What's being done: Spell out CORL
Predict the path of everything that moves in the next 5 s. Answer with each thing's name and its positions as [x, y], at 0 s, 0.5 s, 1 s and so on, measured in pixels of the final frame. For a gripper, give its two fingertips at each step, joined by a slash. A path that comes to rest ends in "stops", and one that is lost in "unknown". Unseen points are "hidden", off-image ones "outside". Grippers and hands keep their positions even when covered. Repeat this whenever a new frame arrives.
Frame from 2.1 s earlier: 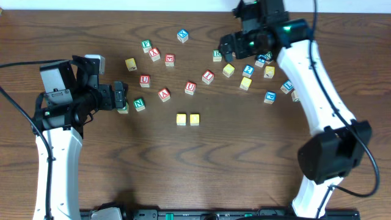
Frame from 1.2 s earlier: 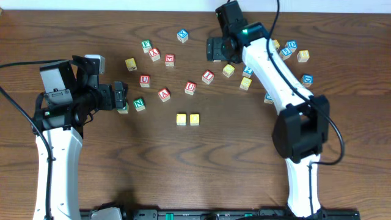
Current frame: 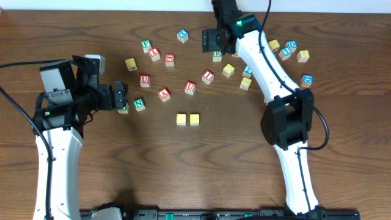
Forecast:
robot's right gripper: [207, 45]/[229, 46] [206, 49]/[227, 49] [210, 53]/[226, 53] [212, 53]/[226, 53] [213, 52]/[226, 52] [213, 51]/[225, 51] [213, 52]/[226, 52] [214, 56]/[226, 56] [217, 54]/[221, 54] [218, 56]/[223, 56] [228, 59]/[234, 59]

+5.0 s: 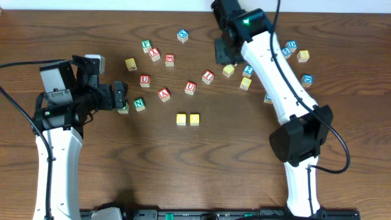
robot's right gripper: [228, 59]/[234, 59] [211, 71]/[217, 70] [211, 73]/[217, 72] [220, 98]/[225, 98] [212, 113]/[217, 113] [209, 120]/[214, 120] [208, 120]/[213, 119] [202, 121]/[208, 120] stops

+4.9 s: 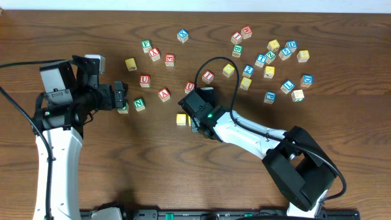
robot's right gripper: [203, 118]/[208, 118] [203, 119]/[210, 118] [202, 119]/[211, 118] [203, 119]/[210, 118] [202, 119]/[210, 118] [202, 119]/[211, 118] [202, 119]/[211, 118] [203, 120]/[211, 119] [201, 119]/[212, 118] [201, 111]/[213, 110] [222, 76]/[241, 77]

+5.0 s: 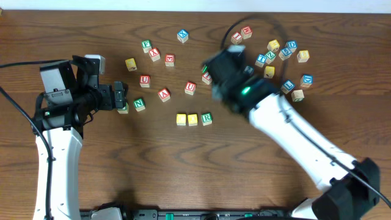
robot's right gripper: [222, 76]/[241, 77] [264, 60]/[282, 65] [278, 64]/[296, 69] [288, 56]/[307, 62] [286, 74]/[305, 76] [279, 88]/[297, 88] [282, 88]/[300, 86] [282, 89]/[300, 87] [282, 89]/[300, 87] [280, 84]/[299, 81] [276, 84]/[294, 77]

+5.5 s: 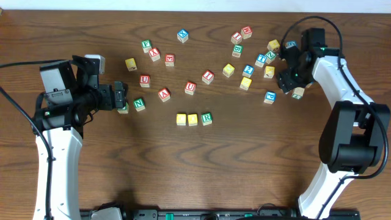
robot's right gripper: [281, 85]/[299, 78] [277, 90]/[294, 83] [278, 89]/[293, 83] [279, 89]/[292, 83] [282, 88]/[288, 85] [282, 87]/[287, 85] [276, 71]/[282, 70] [227, 96]/[233, 93] [219, 109]/[224, 107] [222, 114]/[227, 113] [219, 117]/[224, 116]

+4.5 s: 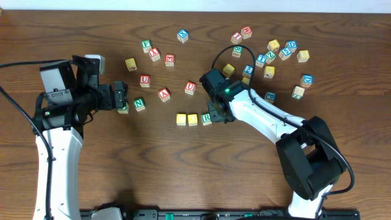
robot's right gripper: [222, 114]/[227, 113] [219, 117]/[224, 116] [218, 116]/[223, 115] [217, 116]/[223, 115] [215, 118]/[221, 117] [216, 119]/[221, 118] [214, 121]/[222, 121] [213, 122]/[223, 121] [213, 122]/[223, 121] [214, 116]/[224, 115] [234, 113]/[234, 113]

